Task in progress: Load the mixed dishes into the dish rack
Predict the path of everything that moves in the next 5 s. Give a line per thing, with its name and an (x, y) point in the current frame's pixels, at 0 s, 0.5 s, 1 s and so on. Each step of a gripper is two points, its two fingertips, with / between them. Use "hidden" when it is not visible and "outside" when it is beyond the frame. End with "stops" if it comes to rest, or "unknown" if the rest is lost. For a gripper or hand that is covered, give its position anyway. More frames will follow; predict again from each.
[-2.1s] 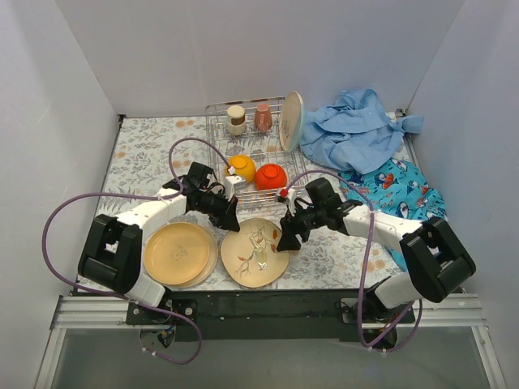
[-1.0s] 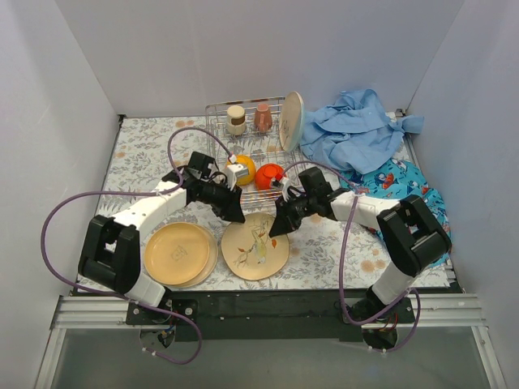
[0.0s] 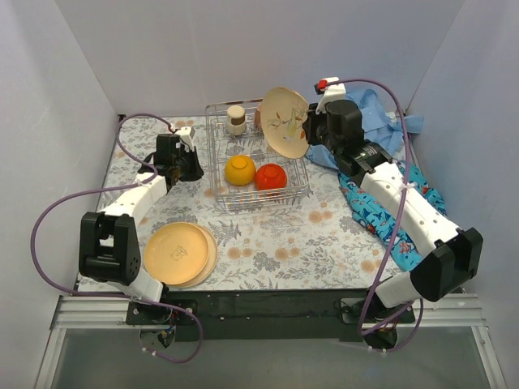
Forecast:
beige plate with bird pattern: (285, 122) (289, 118) (285, 102) (284, 112) (285, 119) stops
orange-yellow plate: (177, 253) (177, 253) (177, 253) (177, 253) (177, 253) (177, 253) (177, 253) (180, 251) (189, 241) (196, 222) (207, 216)
yellow bowl: (240, 170) (252, 172) stops
red-orange bowl: (271, 178) (284, 176) stops
robot's left gripper: (203, 173)/(204, 173) (227, 193)/(230, 193) (215, 205)/(226, 205) (209, 205)/(221, 205) (204, 203)/(218, 203) (187, 198)/(201, 205) (163, 216)/(174, 223) (168, 228)/(172, 231) (169, 218)/(171, 220) (178, 198)/(179, 200) (188, 191)/(189, 193)
robot's right gripper: (305, 124)/(308, 123) (309, 118)/(311, 118) (301, 99)/(304, 98) (299, 107)/(302, 107) (294, 121)/(299, 121) (295, 122)/(313, 119) (285, 193)/(303, 181) (285, 195)/(301, 182) (271, 194)/(287, 176) (236, 196)/(245, 181) (223, 200)/(229, 192)

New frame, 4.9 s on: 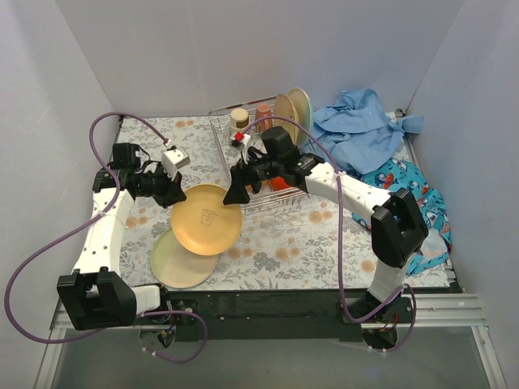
orange-yellow plate: (206, 219) (212, 208) (238, 121) (266, 105) (262, 105) (261, 122) hidden (260, 127) stops
green and cream plate: (184, 255) (184, 255) (184, 255) (184, 255) (184, 255) (184, 255) (184, 255) (184, 255) (184, 255) (187, 259) (196, 258)
robot's left gripper: (185, 196)/(187, 197) (185, 181)/(193, 187) (142, 122)/(171, 123) (146, 137)/(175, 136) (150, 147)/(177, 145) (152, 153)/(179, 151) (156, 158)/(182, 156) (162, 171)/(187, 180) (178, 221)/(189, 230) (183, 228)/(184, 229) (183, 225)/(184, 226)
robot's right gripper: (224, 200)/(231, 186) (226, 193)/(227, 192) (261, 115)/(263, 114) (289, 105)/(291, 105) (283, 105)/(286, 104) (279, 112)/(281, 111) (274, 120)/(281, 118) (269, 133)/(286, 127) (262, 190)/(279, 174) (246, 201)/(254, 184) (212, 209)/(214, 197)

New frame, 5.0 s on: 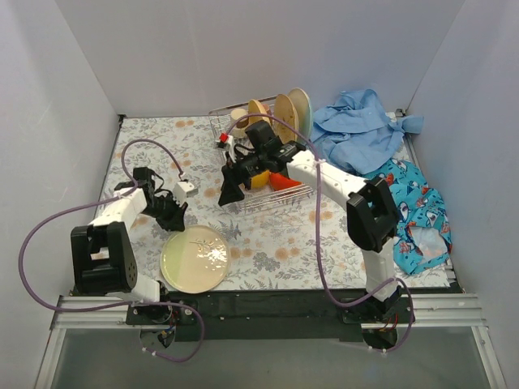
green and cream plate: (195, 259) (197, 255) (199, 252) (199, 240) (212, 165) (234, 119) (237, 117) (234, 124) (234, 132) stops
robot's left gripper: (183, 228)/(184, 229) (183, 222)/(184, 223) (185, 219)/(186, 221) (150, 178)/(175, 191) (111, 148)/(144, 141) (122, 156)/(153, 150) (127, 168)/(157, 162) (130, 168)/(160, 163) (132, 169)/(162, 163) (143, 165)/(172, 162) (156, 168)/(183, 164)
robot's right gripper: (218, 204)/(220, 191) (204, 224)/(206, 213) (201, 231)/(202, 225) (201, 227)/(201, 226) (216, 142)/(218, 140) (248, 101)/(251, 100) (245, 112)/(248, 111) (235, 114)/(239, 114) (231, 126)/(238, 123) (235, 111)/(263, 101) (319, 147)/(346, 142)

